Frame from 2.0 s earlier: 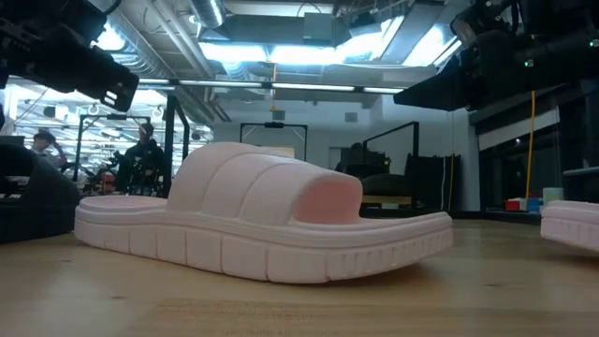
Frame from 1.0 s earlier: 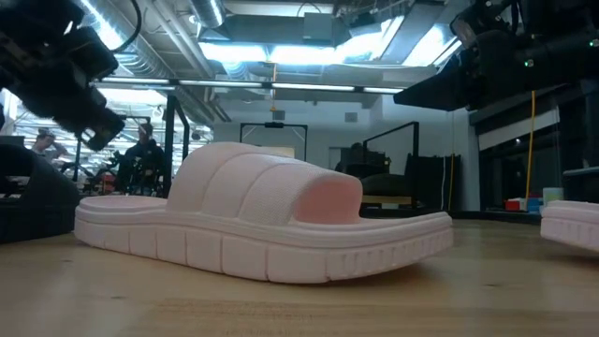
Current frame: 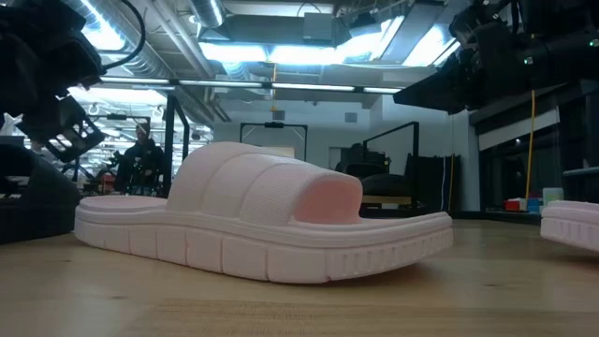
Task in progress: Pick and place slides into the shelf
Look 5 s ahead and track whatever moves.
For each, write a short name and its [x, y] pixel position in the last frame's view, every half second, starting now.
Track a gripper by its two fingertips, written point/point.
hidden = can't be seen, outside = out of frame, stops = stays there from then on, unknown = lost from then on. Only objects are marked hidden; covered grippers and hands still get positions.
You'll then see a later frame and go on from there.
black slide sandal: [19, 198] [19, 198] [19, 198] [19, 198] [17, 198] [17, 198] [17, 198] [17, 198] [17, 190] [23, 186] [81, 159]
robot's left gripper: [54, 128]/[28, 106] [47, 146]/[28, 124] [62, 145]/[46, 123] [49, 168]/[34, 146] [30, 167]/[16, 142] [34, 188]/[24, 167] [10, 182]/outside outside outside outside [62, 80]/[62, 80]

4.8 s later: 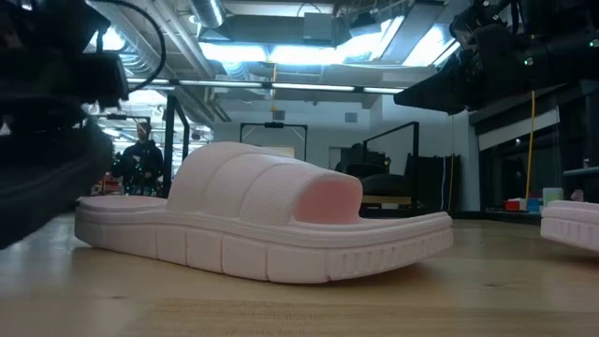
black slide sandal: [37, 180] [147, 128] [240, 87] [266, 89] [278, 85] [279, 87] [279, 88] [281, 80] [288, 76] [298, 78] [307, 81]
robot's left gripper: [42, 109]/[42, 109] [112, 54]/[112, 54] [195, 36]/[195, 36] [234, 46]/[234, 46] [247, 44]/[247, 44] [248, 51]/[248, 51] [248, 50]/[248, 50] [250, 47]/[250, 47] [253, 44]/[253, 44] [279, 39]/[279, 39] [279, 44]/[279, 44]
robot's right gripper: [394, 98]/[394, 98] [394, 97]/[394, 98] [392, 80]/[392, 80] [368, 20]/[368, 20] [343, 41]/[343, 40] [316, 48]/[314, 42] [303, 46]/[300, 30] [297, 52]/[293, 36] [297, 54]/[293, 39] [301, 58]/[298, 43] [303, 60]/[299, 44]

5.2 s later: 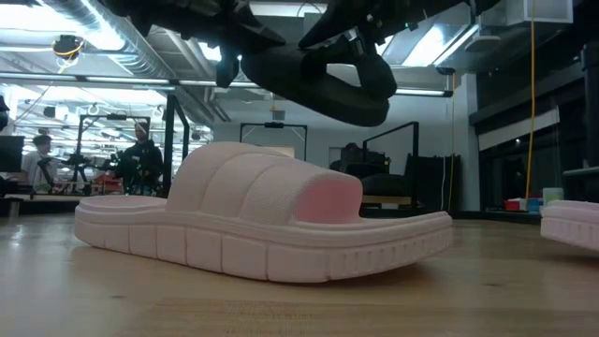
black slide sandal: [311, 81] [312, 81] [312, 81] [318, 83] [324, 87] [328, 92] [321, 77] [306, 85] [301, 125] [306, 145] [314, 156]
robot's left gripper: [279, 45]/[279, 45] [278, 45]/[278, 45] [278, 47]/[278, 44] [276, 58]/[278, 46] [265, 27]/[265, 13] [251, 2]/[251, 1] [232, 21]/[232, 21] [213, 46]/[213, 46] [200, 46]/[200, 46] [196, 58]/[196, 58] [196, 59]/[196, 59]
robot's right gripper: [305, 61]/[302, 46] [305, 59]/[302, 48] [305, 54]/[305, 53] [310, 57]/[310, 56] [314, 58]/[314, 58] [318, 65]/[318, 64] [313, 49]/[313, 48] [295, 63]/[295, 63] [295, 106]/[295, 106] [304, 127]/[304, 126] [305, 135]/[305, 135]

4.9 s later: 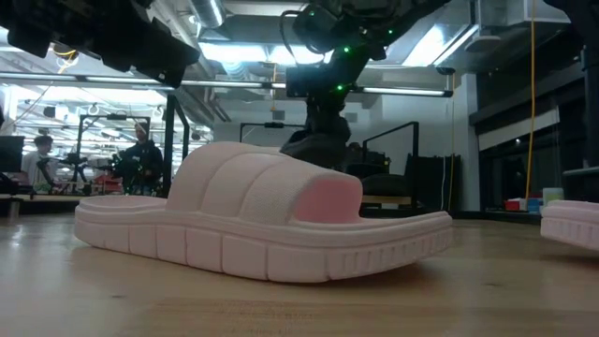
black slide sandal: [313, 154] [318, 167] [323, 171] [328, 176] [331, 177] [334, 178] [336, 179] stops
robot's right gripper: [305, 135]/[305, 134] [305, 142]/[305, 142] [309, 145]/[309, 145] [311, 150]/[310, 150] [317, 155]/[317, 155] [323, 159]/[322, 158] [322, 159]/[322, 159] [321, 160]/[321, 160] [326, 165]/[324, 161] stops

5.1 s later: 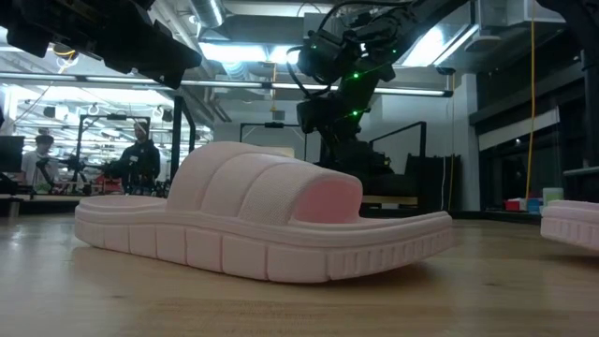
robot's right gripper: [323, 166]/[322, 162] [320, 165]/[319, 161] [321, 153]/[319, 149] [318, 126]/[317, 122] [317, 126]/[316, 122] [303, 133]/[300, 125] [307, 114]/[304, 97] [362, 32]/[363, 29] [414, 57]/[415, 55] [455, 54]/[455, 54] [503, 85]/[501, 84]

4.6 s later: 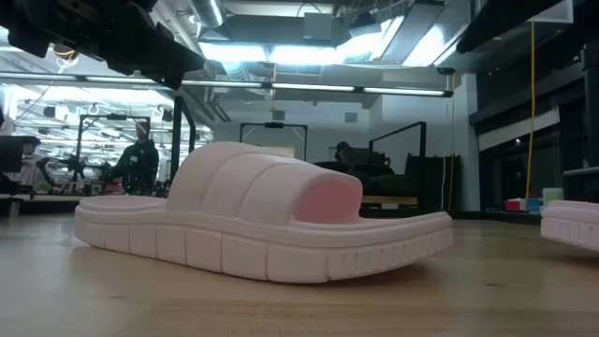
pink slide sandal: [260, 219] [260, 219] [260, 219] [260, 219] [260, 219] [260, 219] [260, 219] [260, 219] [260, 219] [260, 219] [274, 213]
robot's left gripper: [201, 65]/[201, 65] [203, 61]/[203, 61] [200, 50]/[200, 50] [198, 49]/[198, 49] [198, 56]/[198, 56] [203, 75]/[203, 75] [235, 51]/[235, 50] [244, 125]/[231, 114] [257, 169]/[246, 168] [282, 189]/[271, 192] [295, 167]/[283, 168]
robot's right gripper: [462, 51]/[461, 52] [505, 91]/[503, 90] [506, 115]/[504, 113] [511, 122]/[509, 119] [512, 122]/[509, 120] [507, 117]/[505, 117] [507, 117]/[504, 116] [506, 116]/[504, 116] [505, 115]/[503, 115] [500, 111]/[498, 111] [499, 110]/[497, 110]

